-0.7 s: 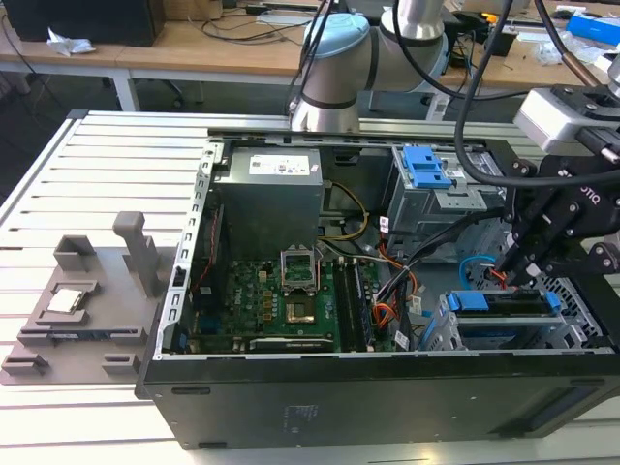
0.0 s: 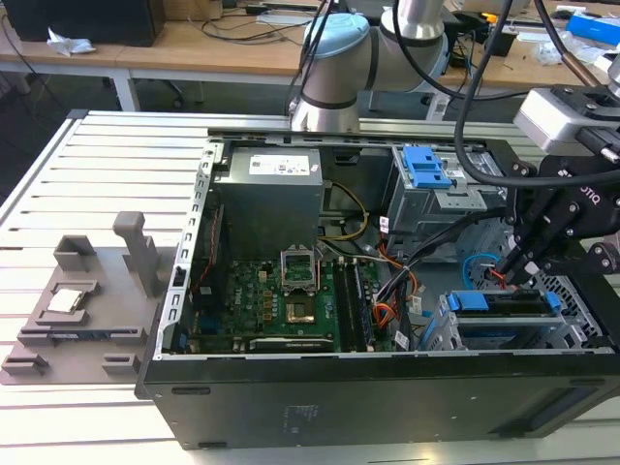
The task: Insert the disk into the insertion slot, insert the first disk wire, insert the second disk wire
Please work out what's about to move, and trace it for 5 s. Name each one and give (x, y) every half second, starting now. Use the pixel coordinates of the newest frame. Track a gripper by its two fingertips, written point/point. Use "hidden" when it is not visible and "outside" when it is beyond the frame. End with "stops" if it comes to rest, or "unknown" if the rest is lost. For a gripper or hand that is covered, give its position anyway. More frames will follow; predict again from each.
gripper: (508, 272)/(512, 277) (510, 275)/(513, 280) (509, 285)/(512, 290) (504, 285)/(508, 291) stops

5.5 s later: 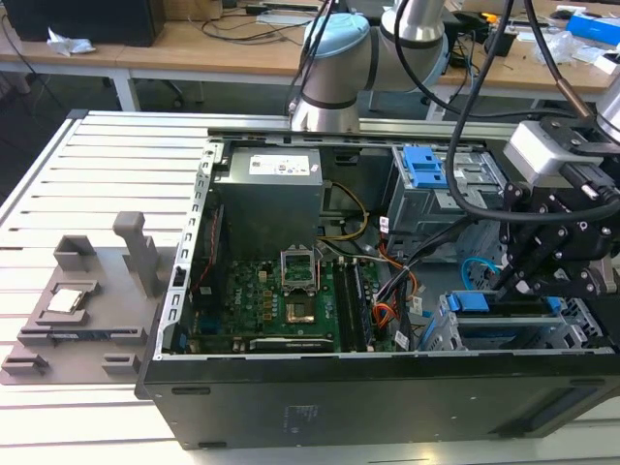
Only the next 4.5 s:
gripper: (502, 288)/(505, 293) (499, 292)/(502, 297) (501, 289)/(504, 294) (501, 288)/(504, 293) (502, 291)/(505, 296) (502, 292)/(505, 298) (502, 292)/(505, 298) (509, 277)/(516, 289) (527, 258)/(530, 262) (532, 254)/(533, 255)

